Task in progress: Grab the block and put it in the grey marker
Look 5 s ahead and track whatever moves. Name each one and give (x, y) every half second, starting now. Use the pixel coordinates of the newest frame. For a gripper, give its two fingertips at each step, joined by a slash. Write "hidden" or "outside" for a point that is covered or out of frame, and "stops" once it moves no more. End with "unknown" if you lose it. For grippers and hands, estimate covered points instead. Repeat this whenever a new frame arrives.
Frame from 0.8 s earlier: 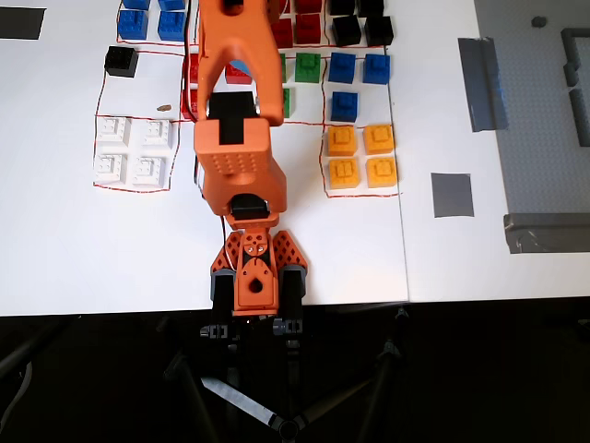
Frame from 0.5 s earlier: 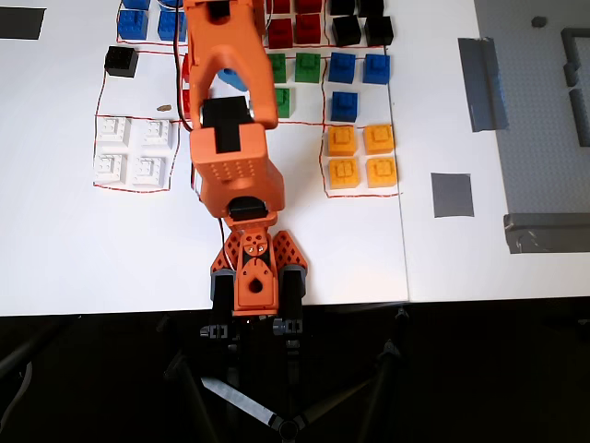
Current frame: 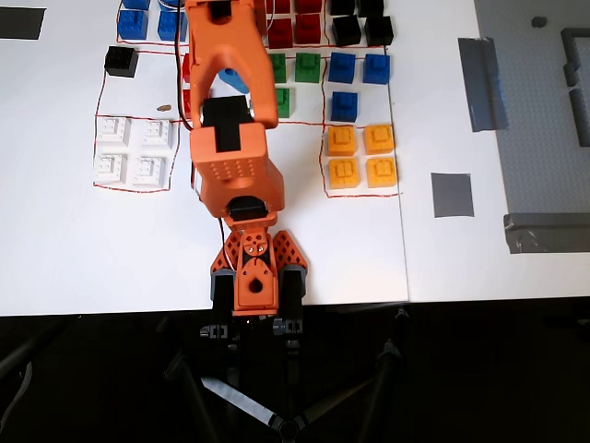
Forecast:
orange robot gripper: (212, 61)/(238, 59) (212, 61)/(242, 59) (183, 71)/(218, 63) (170, 87)/(207, 75) (173, 102)/(210, 89) (178, 110)/(213, 97) (180, 111)/(213, 99) (182, 110)/(211, 99) (195, 106)/(220, 99) (254, 93)/(279, 95) (313, 79)/(337, 90)

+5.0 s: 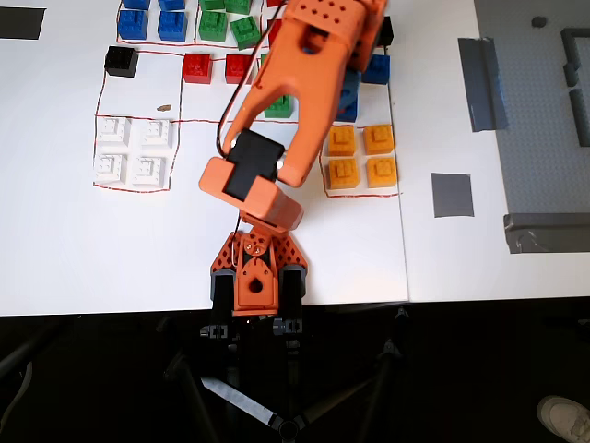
orange robot gripper: (313, 79)/(337, 90) (373, 117)/(390, 134) (433, 155)/(443, 177) (457, 171)/(464, 195) (456, 175)/(463, 200) (457, 178)/(464, 209) (422, 108)/(441, 135) (320, 49)/(351, 60) (241, 42)/(275, 44) (216, 47)/(251, 45) (212, 48)/(247, 45)

